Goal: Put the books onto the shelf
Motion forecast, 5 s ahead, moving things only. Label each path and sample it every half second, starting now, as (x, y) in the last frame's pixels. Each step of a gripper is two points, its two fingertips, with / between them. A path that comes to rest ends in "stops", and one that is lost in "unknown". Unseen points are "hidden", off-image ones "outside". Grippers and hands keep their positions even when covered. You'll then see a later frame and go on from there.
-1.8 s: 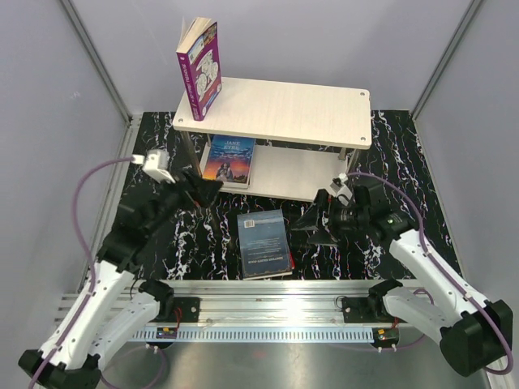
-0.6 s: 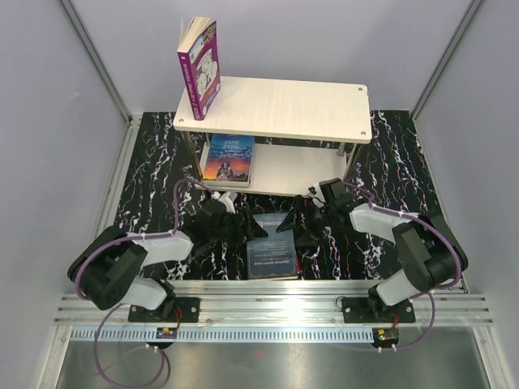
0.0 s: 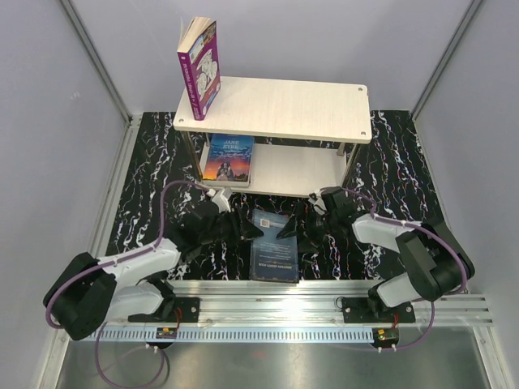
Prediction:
dark blue book: (275, 246) (283, 255) (255, 166) (234, 89) (228, 66) (216, 63) (216, 67) stops
robot's left gripper: (256, 235)/(263, 233) (276, 252)/(279, 252) (265, 194)/(269, 195) (231, 93)/(237, 95) (224, 72)/(230, 73) (213, 72)/(218, 72) (208, 71)/(218, 72) (200, 64)/(221, 63) (181, 73)/(220, 70) (164, 97)/(202, 92) (192, 186)/(221, 186)
robot's right gripper: (278, 237)/(294, 250) (283, 243)/(300, 256) (294, 240)/(311, 249) (302, 252)/(322, 261) (302, 253)/(323, 262) (300, 251)/(321, 260) (299, 249)/(320, 259) (299, 248)/(319, 258) (298, 248)/(318, 257) (297, 249)/(316, 259) (292, 246)/(311, 256)

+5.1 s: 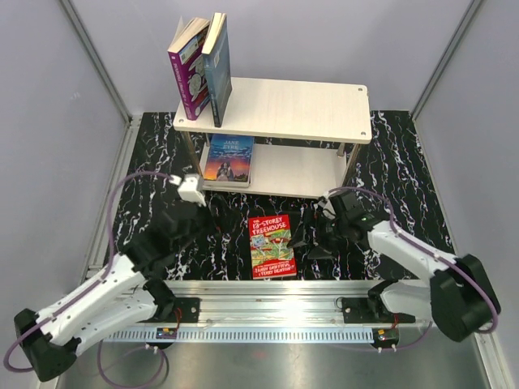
red Treehouse book: (272, 246) (272, 246) (281, 238) (297, 243) (310, 235) (321, 217) (316, 215) (311, 214) (297, 208) (262, 207) (237, 196)
robot's left gripper: (212, 212)/(238, 212) (245, 244)/(266, 241) (269, 240)/(283, 234) (276, 254)/(290, 249) (270, 238)/(285, 233) (277, 242)/(295, 234) (281, 236)/(300, 227) (284, 230)/(295, 227) (284, 221)/(287, 220) (241, 220)/(243, 219) (221, 210)/(223, 208)
robot's right gripper: (288, 246)/(308, 256) (283, 243)/(302, 254) (279, 243)/(295, 254) (292, 252)/(296, 254) (304, 234)/(307, 236) (311, 220)/(313, 224) (311, 221)/(312, 225) (305, 216)/(306, 221) (301, 208)/(300, 219) (307, 205)/(312, 222) (307, 222)/(319, 238)

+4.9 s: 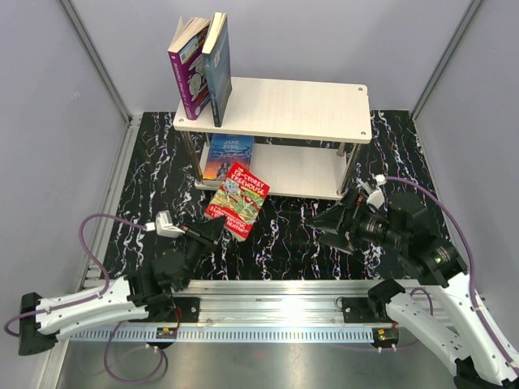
red Treehouse book: (238, 201) (234, 167) (228, 160) (226, 158) (229, 156) (228, 158) stops
robot's left gripper: (222, 216)/(223, 215) (221, 180)/(223, 178) (219, 177)/(220, 174) (218, 175)/(219, 172) (214, 172)/(223, 155) (214, 189)/(226, 166) (211, 201)/(228, 179) (203, 228)/(225, 211) (173, 202)/(200, 191) (140, 185)/(174, 181) (124, 173)/(164, 173)
robot's right gripper: (308, 222)/(319, 237) (305, 223)/(319, 238) (301, 220)/(316, 235) (299, 218)/(314, 233) (299, 219)/(314, 233) (299, 219)/(314, 233) (304, 222)/(320, 235) (312, 227)/(326, 237) (335, 226)/(348, 233) (364, 210)/(382, 215) (360, 182)/(383, 191)

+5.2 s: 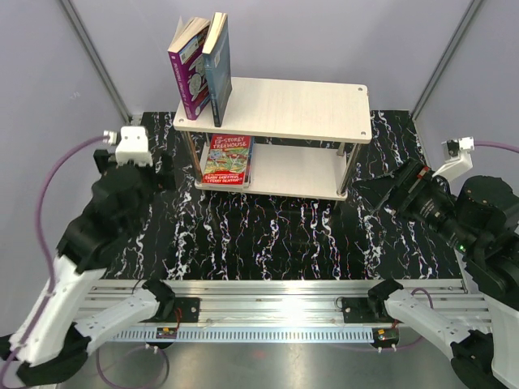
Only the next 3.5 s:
dark blue book: (217, 69) (217, 69) (217, 69) (217, 69) (218, 69) (221, 68) (228, 70) (241, 73)
robot's left gripper: (126, 160)/(166, 160) (117, 185)/(148, 174) (139, 203)/(164, 193) (155, 192)/(183, 190) stops
robot's right gripper: (354, 181)/(377, 189) (361, 193)/(382, 197) (360, 206)/(382, 209) (336, 199)/(360, 204) (323, 191)/(352, 186) (360, 185)/(386, 189) (356, 185)/(381, 188) (357, 180)/(381, 182)

